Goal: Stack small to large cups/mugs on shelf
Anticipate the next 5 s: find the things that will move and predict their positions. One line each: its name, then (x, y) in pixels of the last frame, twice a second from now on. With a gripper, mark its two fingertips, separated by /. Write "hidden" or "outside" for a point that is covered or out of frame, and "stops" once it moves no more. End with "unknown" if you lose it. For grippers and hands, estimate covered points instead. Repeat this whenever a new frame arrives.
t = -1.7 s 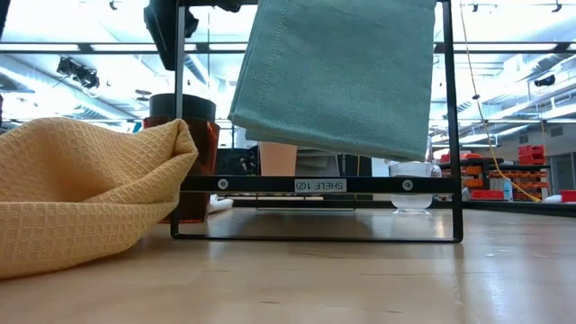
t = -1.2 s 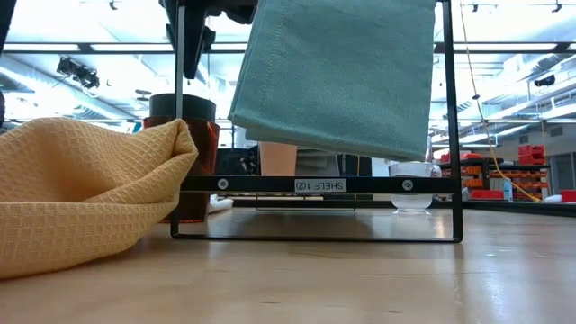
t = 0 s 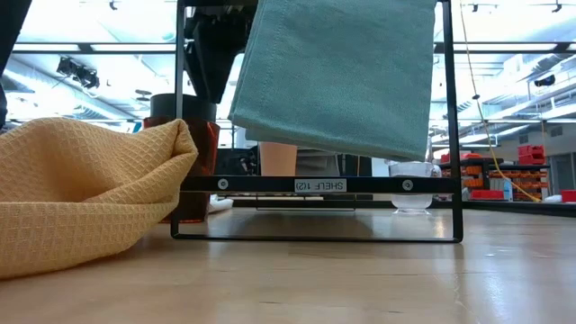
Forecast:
dark gray tumbler: (183, 153) (185, 153) (187, 154) (190, 148) (198, 118) (206, 87) (223, 56) (236, 31) (235, 18) (243, 8) (253, 1)
translucent orange cup: (182, 169) (183, 169) (184, 169) (186, 169) (191, 169) (195, 168) (194, 169) (188, 169) stops
robot's left gripper: (205, 105)/(213, 95) (208, 104)/(210, 102) (206, 104)/(206, 104) (191, 95)/(191, 95) (206, 41)/(206, 41) (211, 13)/(211, 13) (220, 4)/(220, 4) outside outside outside outside

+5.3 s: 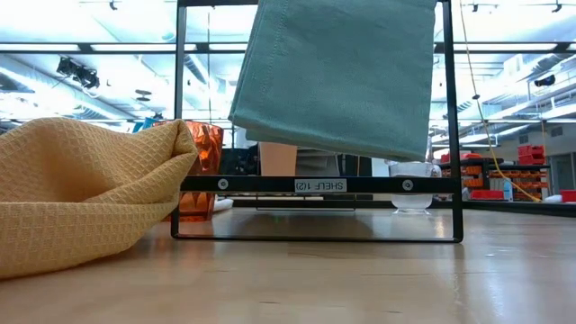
dark gray tumbler: hidden hidden (176, 11) (104, 64) (91, 99) (100, 127) (111, 154) (118, 162) stops
robot's left gripper: outside outside outside (77, 22)/(77, 22) (81, 54)/(81, 54) (111, 84)/(111, 84) (121, 112)/(121, 112) (131, 119)/(131, 119) (128, 119)/(130, 118) (119, 108)/(130, 104) (172, 80)/(186, 68)

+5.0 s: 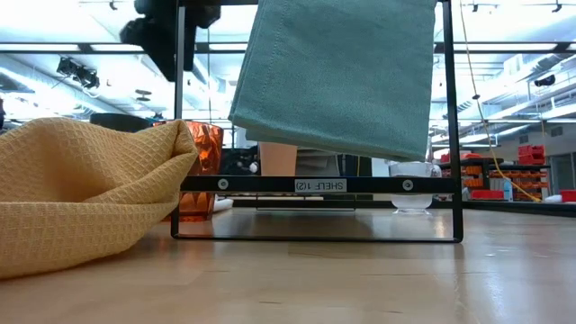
translucent orange cup: (188, 169) (188, 169) (188, 169) (188, 169) (188, 169) (188, 169) (191, 160) (199, 138) (237, 121) (260, 134) (267, 136)
robot's left gripper: (172, 80)/(186, 68) (181, 97)/(189, 84) (191, 91)/(197, 75) (182, 116)/(185, 103) (182, 137)/(183, 130) (187, 136)/(187, 135) (185, 135)/(185, 135) (200, 104)/(200, 104) (243, 83)/(244, 82) (259, 104)/(260, 103) (271, 106)/(272, 106)

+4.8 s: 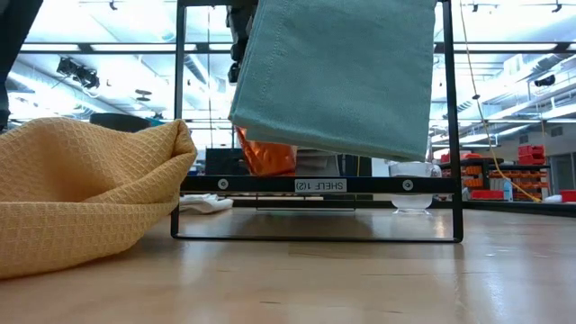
robot's left gripper: (269, 107)/(269, 106) (272, 106)/(273, 105) (271, 107)/(274, 104) (272, 101)/(276, 95) (261, 55)/(265, 49) (256, 49)/(261, 40) (256, 51)/(261, 43) (229, 74)/(233, 72) (192, 114)/(198, 113) (181, 121)/(184, 121) (179, 123)/(182, 122)

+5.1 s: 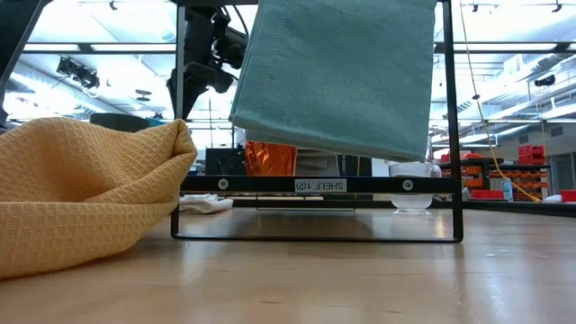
teal mug: (155, 142) (157, 142) (182, 125) (237, 46) hidden (245, 12) hidden hidden hidden hidden hidden
robot's left gripper: (178, 123)/(182, 122) (154, 139)/(155, 139) (169, 129)/(169, 129) (228, 65)/(228, 64) outside outside outside outside outside outside outside

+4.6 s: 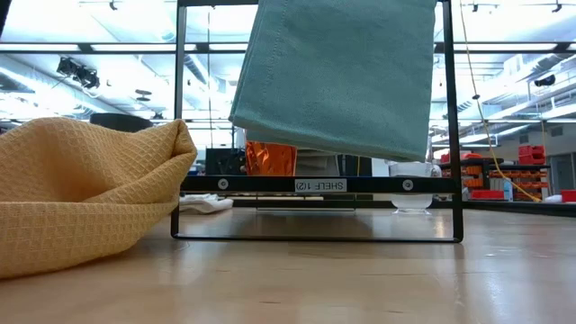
robot's right gripper: outside outside outside outside outside outside outside outside outside (359, 7)/(360, 8) (347, 65)/(348, 66)

